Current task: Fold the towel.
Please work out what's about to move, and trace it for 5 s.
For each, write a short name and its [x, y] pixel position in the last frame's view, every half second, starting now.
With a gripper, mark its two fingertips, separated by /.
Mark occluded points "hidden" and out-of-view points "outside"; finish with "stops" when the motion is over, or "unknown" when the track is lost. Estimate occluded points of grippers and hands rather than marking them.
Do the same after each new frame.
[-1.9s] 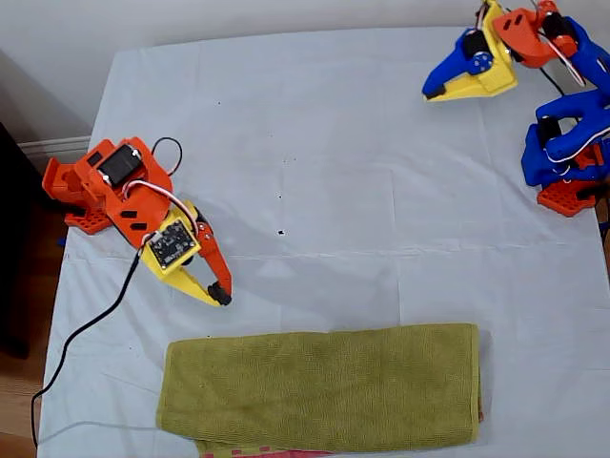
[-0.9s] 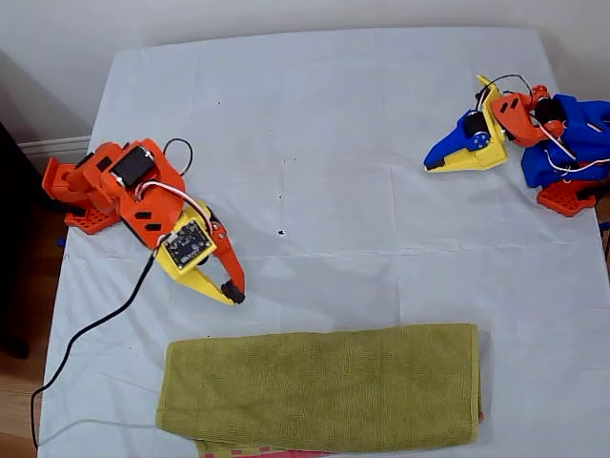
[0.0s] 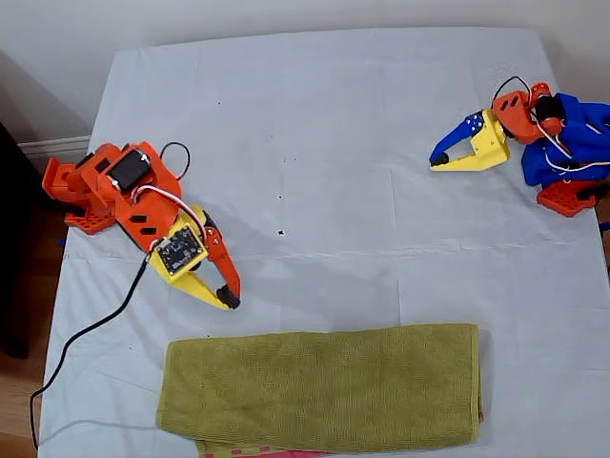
left gripper: [229, 308]/[236, 305] [227, 310]/[234, 307] [225, 311]/[233, 309] [225, 311]/[233, 309] [214, 321]/[221, 319] [166, 363]/[177, 362] [154, 373]/[189, 372] [160, 384]/[227, 384] [169, 383]/[230, 385] [187, 382]/[229, 384] [205, 381]/[228, 382]
right gripper: [432, 169]/[431, 162] [442, 185]/[439, 180] [453, 198]/[448, 194] [460, 198]/[456, 193] stops

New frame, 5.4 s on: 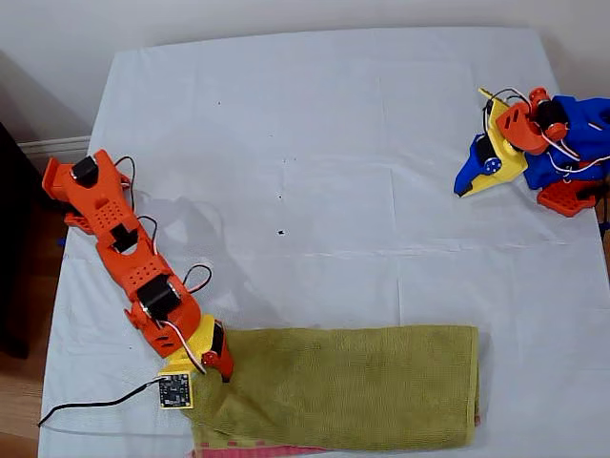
olive green towel: [331, 389] [293, 372] [245, 351] [254, 347] [277, 348] [297, 354] [302, 358] [306, 362] stops
left gripper: [220, 381]/[227, 381] [183, 349]/[190, 348] [141, 316]/[148, 315] [180, 314]/[186, 313] [237, 321]/[244, 320] [282, 330]/[290, 329] [307, 341]/[318, 341] [331, 352]/[347, 353] [315, 333]/[327, 332] [291, 237]/[298, 236] [273, 122]/[278, 121]

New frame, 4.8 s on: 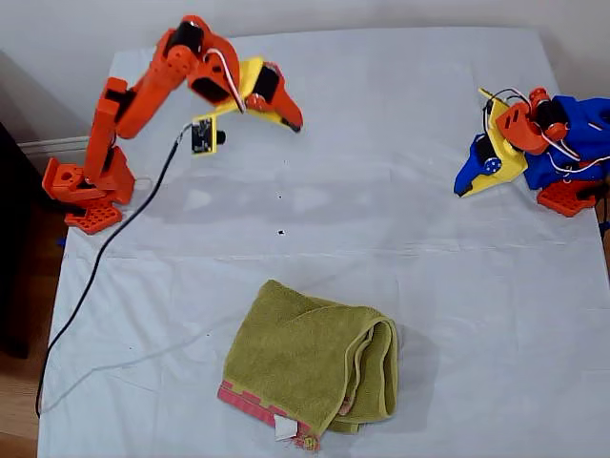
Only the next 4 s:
left gripper: [294, 130]/[299, 130] [241, 128]/[247, 126] [197, 185]/[203, 183] [186, 201]/[192, 200] stops

